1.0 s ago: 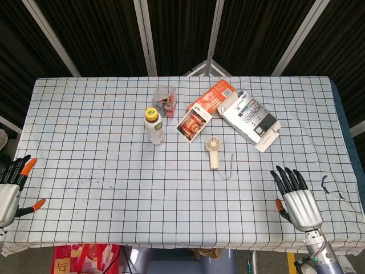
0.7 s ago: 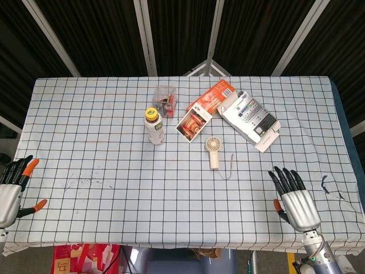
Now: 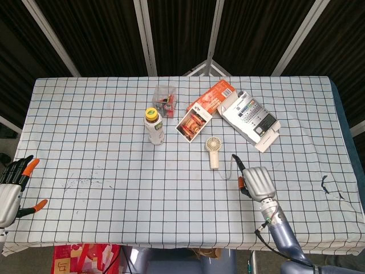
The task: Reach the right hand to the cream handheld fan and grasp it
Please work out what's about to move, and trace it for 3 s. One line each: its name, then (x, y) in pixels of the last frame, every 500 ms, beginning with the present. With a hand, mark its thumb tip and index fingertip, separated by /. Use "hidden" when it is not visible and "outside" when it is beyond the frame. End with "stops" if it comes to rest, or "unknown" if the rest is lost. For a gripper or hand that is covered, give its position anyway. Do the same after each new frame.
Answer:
right robot hand: (240, 178)/(233, 155) (222, 174)/(217, 154) (221, 172)/(216, 153) (221, 174)/(216, 153) (221, 175)/(216, 153) (221, 166)/(215, 144) (266, 184)/(261, 156)

